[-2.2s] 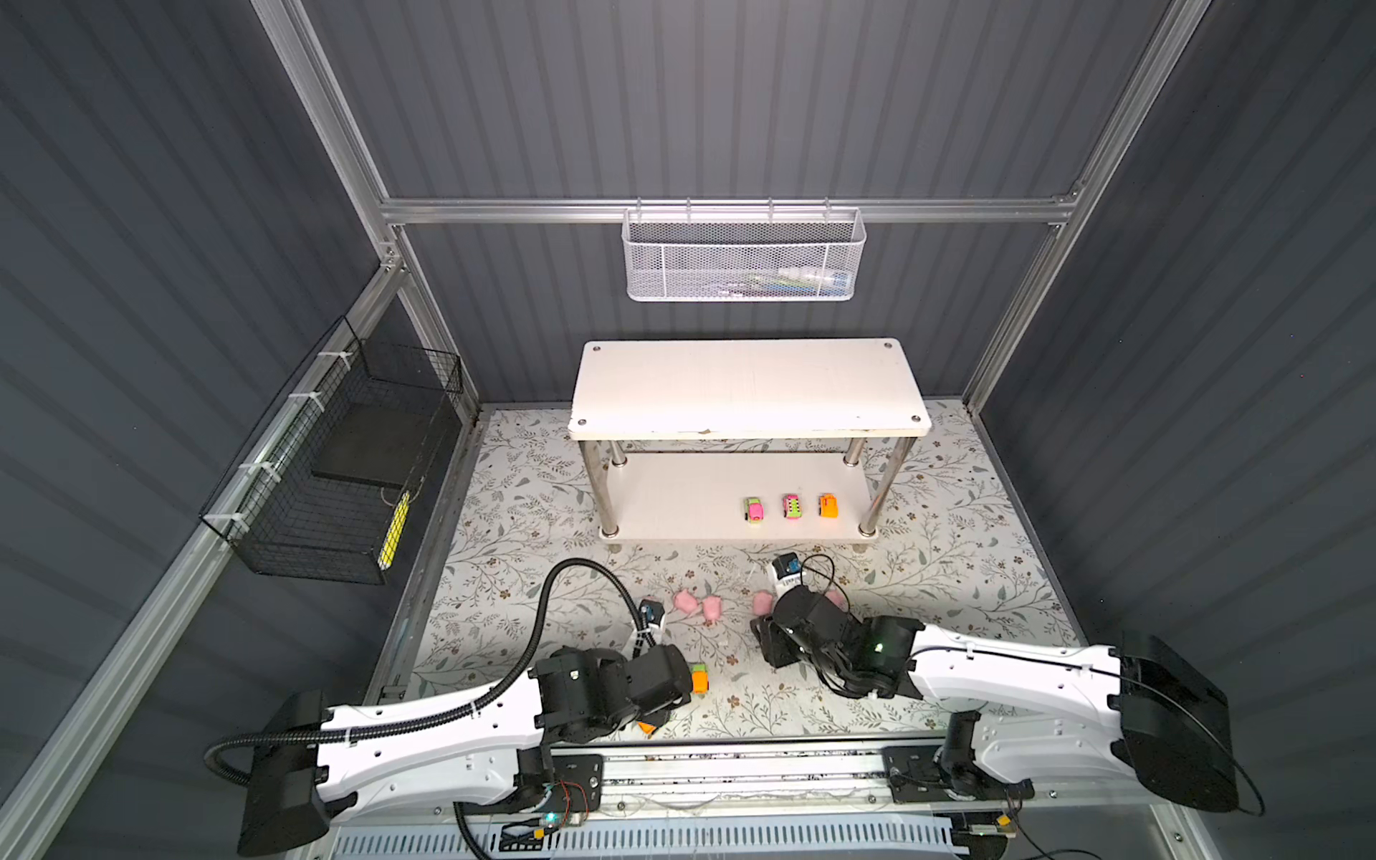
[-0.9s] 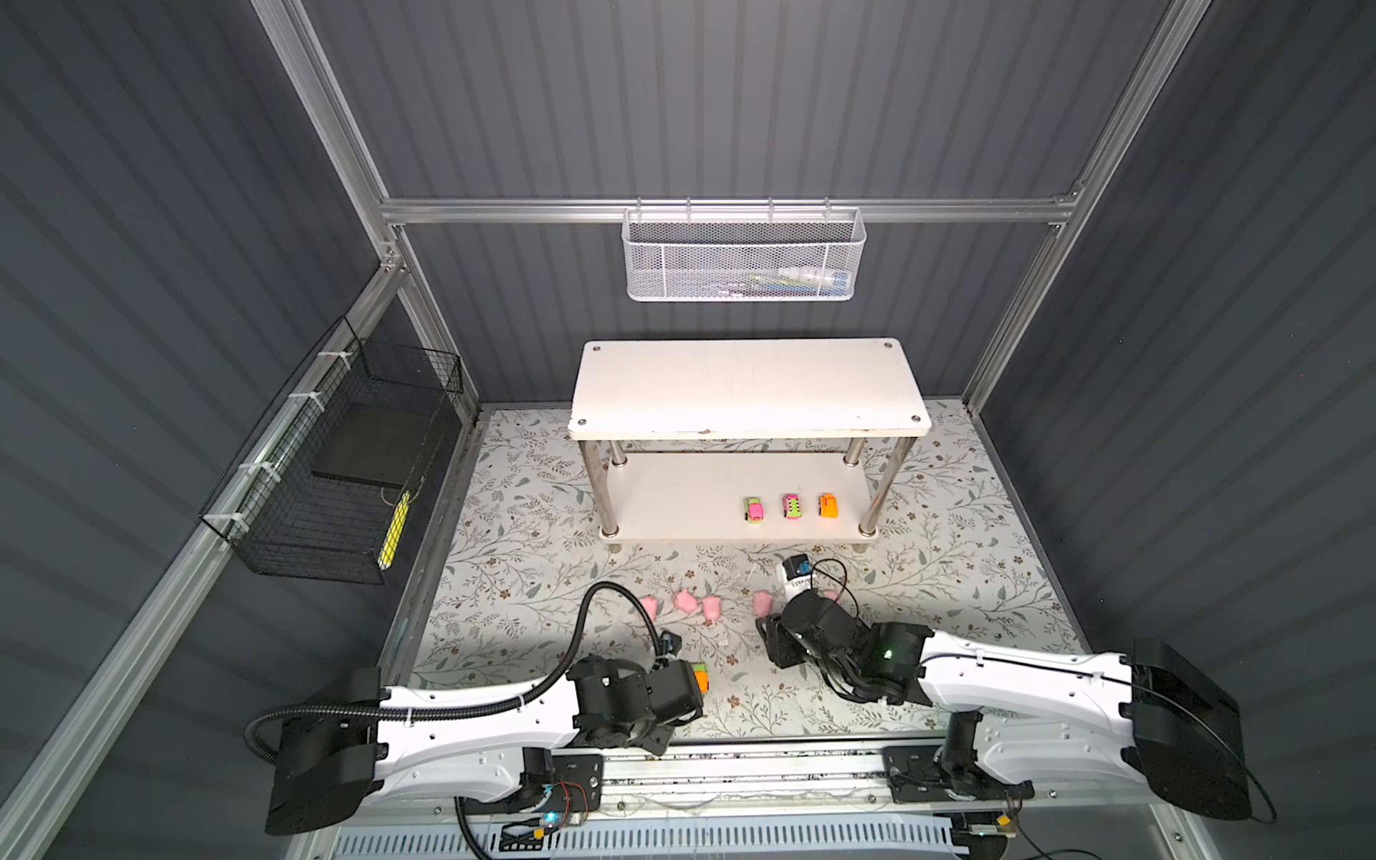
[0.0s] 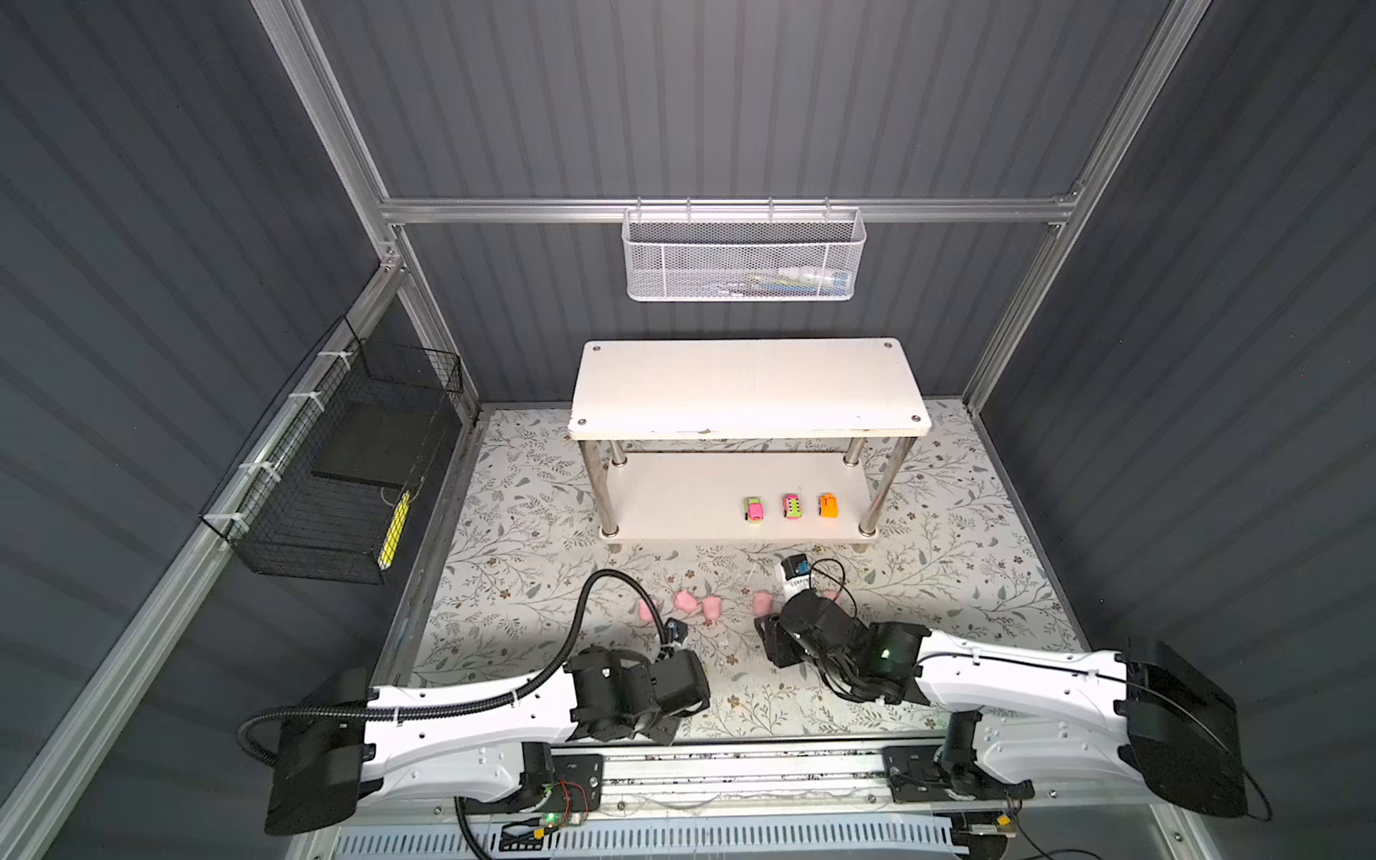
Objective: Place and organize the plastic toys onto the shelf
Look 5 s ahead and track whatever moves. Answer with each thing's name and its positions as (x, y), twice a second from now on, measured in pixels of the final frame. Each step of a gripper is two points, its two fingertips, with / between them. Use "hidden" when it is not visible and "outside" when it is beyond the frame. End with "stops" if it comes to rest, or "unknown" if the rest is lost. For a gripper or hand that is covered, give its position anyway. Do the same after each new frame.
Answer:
robot's left gripper: (655, 702)/(670, 709) (676, 644)/(691, 649) (700, 565)/(714, 568) (707, 525)/(721, 527) (701, 514)/(714, 515) (703, 504)/(716, 504) (704, 501)/(717, 501) (701, 502)/(715, 501) (696, 503)/(717, 503) (690, 504)/(722, 502) (676, 528)/(711, 525)
robot's right gripper: (755, 623)/(781, 616) (760, 618)/(786, 612) (783, 605)/(811, 600) (795, 605)/(823, 601) (793, 608)/(821, 603) stops

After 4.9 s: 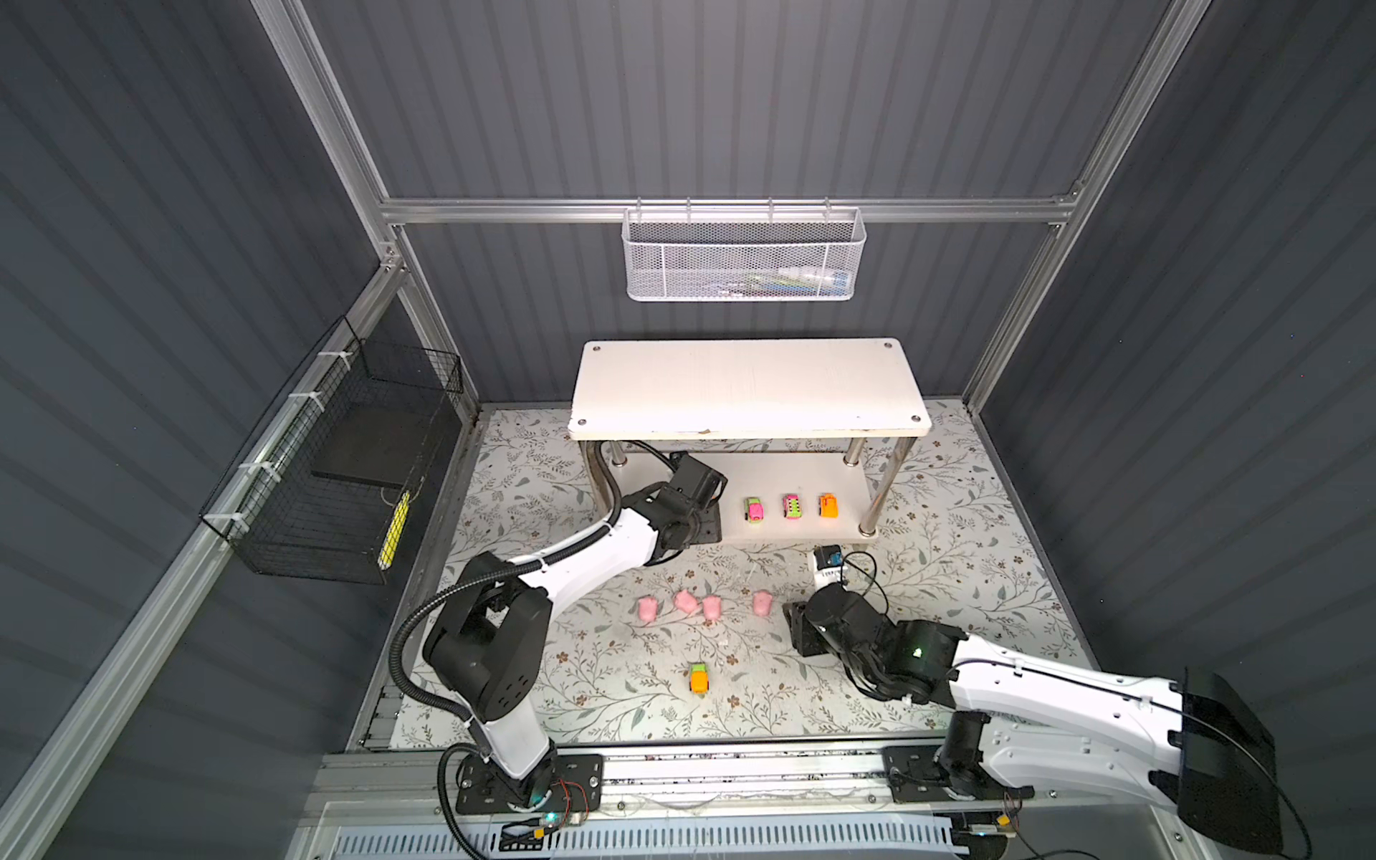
robot's left gripper: (678, 524)/(713, 521) (685, 553)/(725, 554) (680, 648)/(724, 653) (675, 679)/(714, 684) (684, 687)/(711, 691) (688, 685)/(713, 689) (690, 682)/(706, 685) (674, 653)/(691, 656) (643, 571)/(659, 573) (655, 533)/(671, 535) (655, 520)/(670, 522)

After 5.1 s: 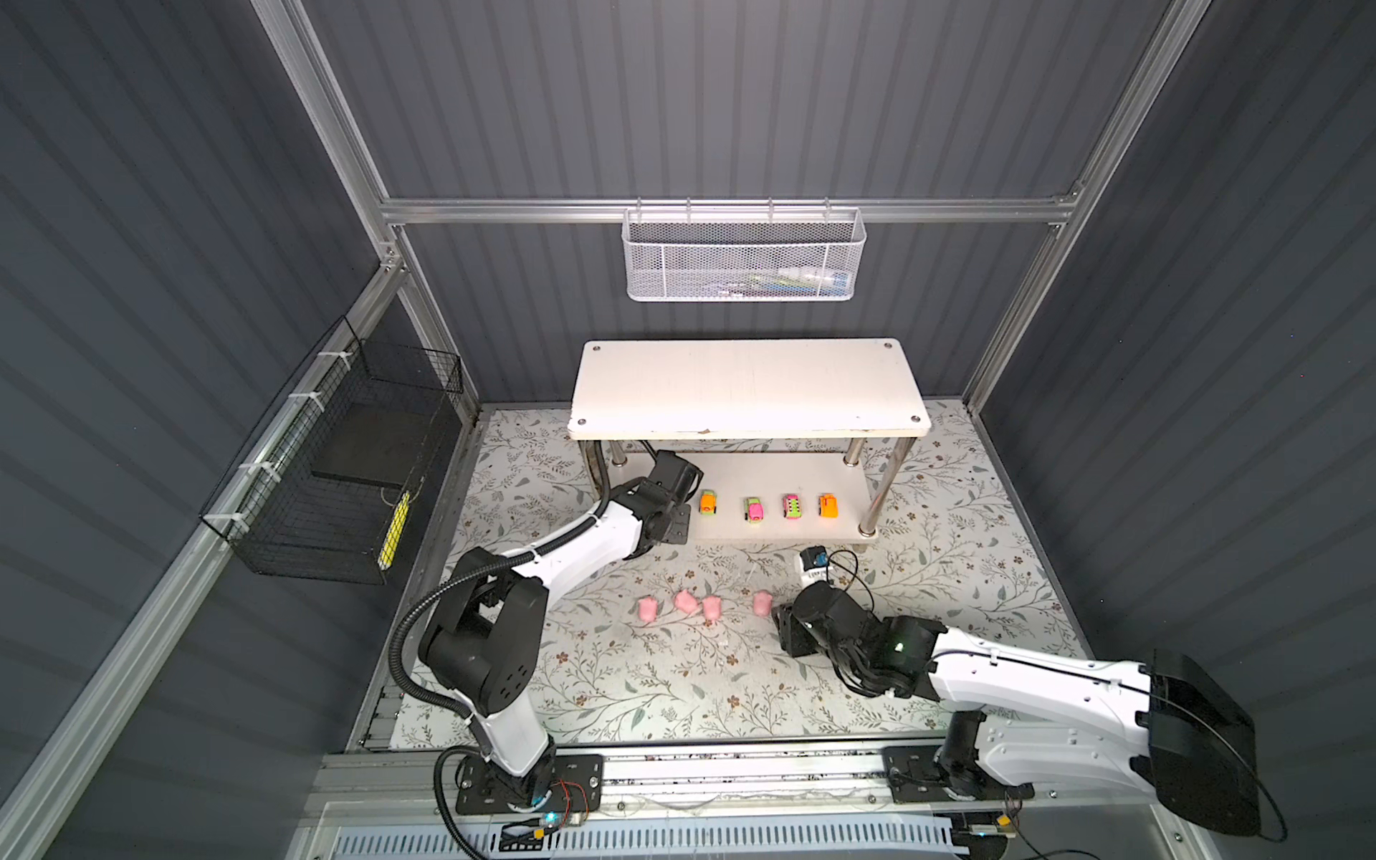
robot's left gripper: (655, 519)/(669, 521) (654, 509)/(668, 510) (651, 510)/(667, 512) (644, 509)/(674, 511) (638, 512)/(675, 513) (635, 535)/(671, 534) (641, 541)/(679, 539) (666, 562)/(707, 567) (643, 570)/(686, 574) stops
robot's right gripper: (773, 612)/(802, 607) (774, 612)/(803, 607) (773, 614)/(803, 609) (772, 613)/(801, 608) (771, 614)/(800, 609) (771, 613)/(800, 608) (772, 612)/(801, 607) (797, 609)/(828, 608) (823, 608)/(855, 612) (815, 604)/(845, 608) (819, 601)/(841, 605)

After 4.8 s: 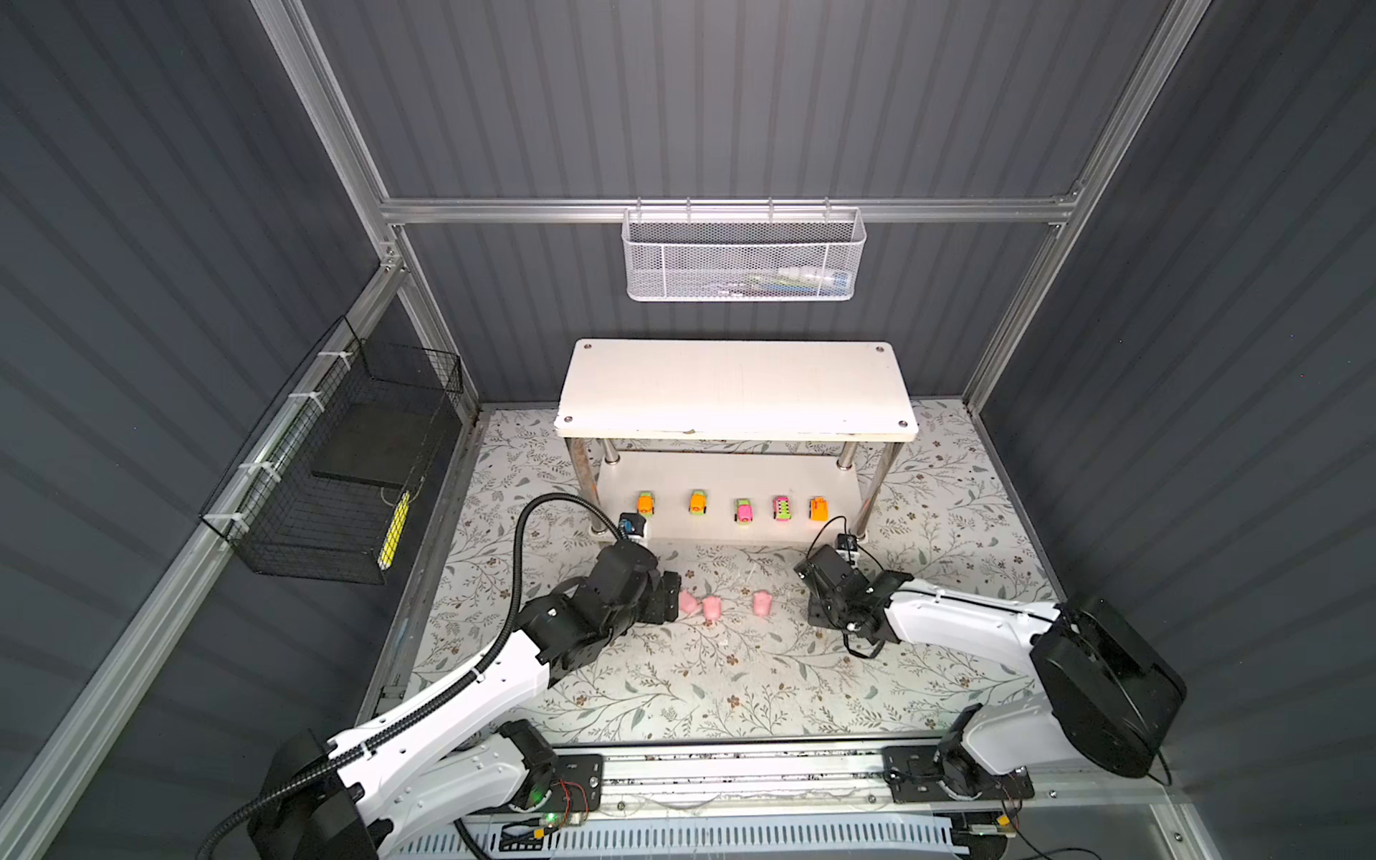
pink toy pig: hidden hidden hidden (888, 503) hidden hidden hidden hidden (871, 385) stops
robot's right gripper: (817, 603)/(844, 607) (823, 600)/(837, 603) (840, 604)/(856, 606) (875, 541)/(895, 542) (875, 422)/(897, 422) (860, 386)/(881, 386) (859, 387)/(880, 387) (853, 388)/(881, 389) (860, 373)/(898, 375) (879, 455)/(917, 448) (799, 567)/(835, 553)

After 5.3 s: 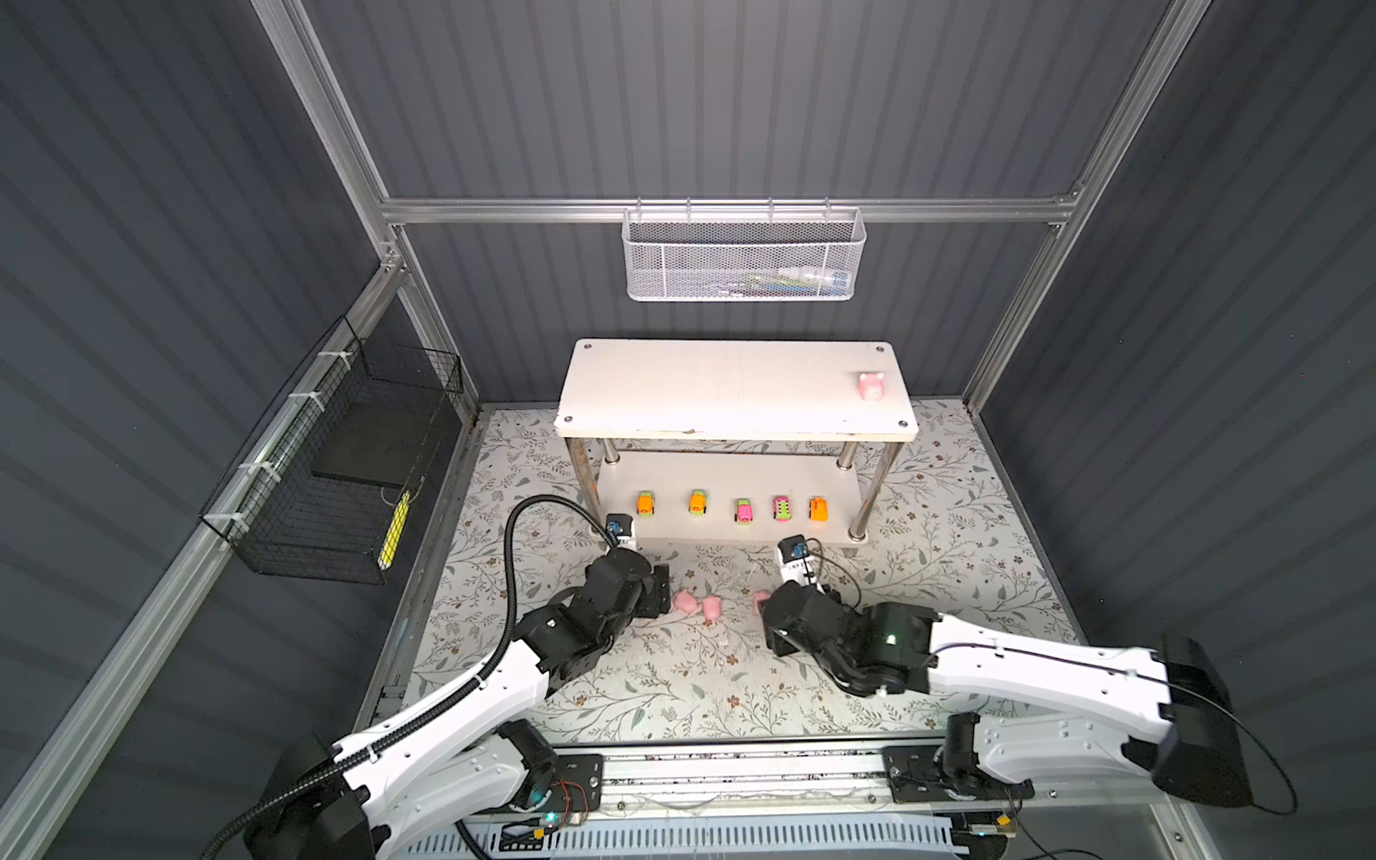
pink toy pig: (761, 604) hidden hidden hidden hidden hidden hidden hidden (834, 507) hidden hidden
robot's right gripper: (759, 605)/(794, 595) (747, 618)/(783, 615) (739, 610)/(772, 611) (745, 610)/(774, 612) (746, 605)/(771, 608) (751, 606)/(767, 608) (765, 621)/(781, 620) (811, 578)/(831, 575) (846, 471)/(866, 468) (824, 404)/(844, 401) (815, 394)/(833, 393)

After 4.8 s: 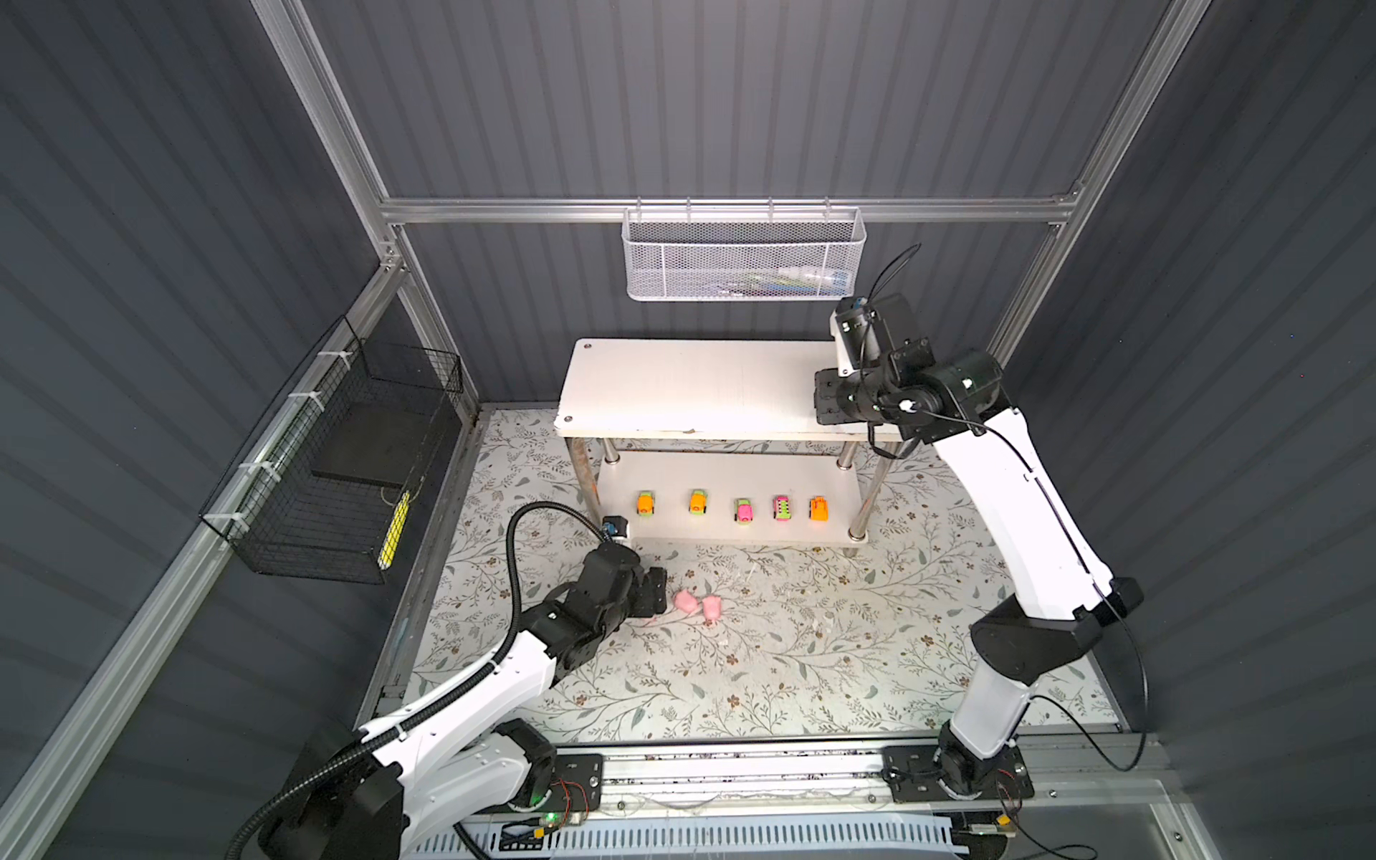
robot's right gripper: (817, 396)/(835, 394) (816, 393)/(835, 392) (811, 393)/(831, 392) (805, 393)/(833, 392) (810, 384)/(842, 384) (835, 404)/(868, 400) (822, 547)/(847, 529) (738, 625)/(761, 609) (693, 630)/(722, 617) (696, 618)/(725, 610) (701, 611)/(727, 605)

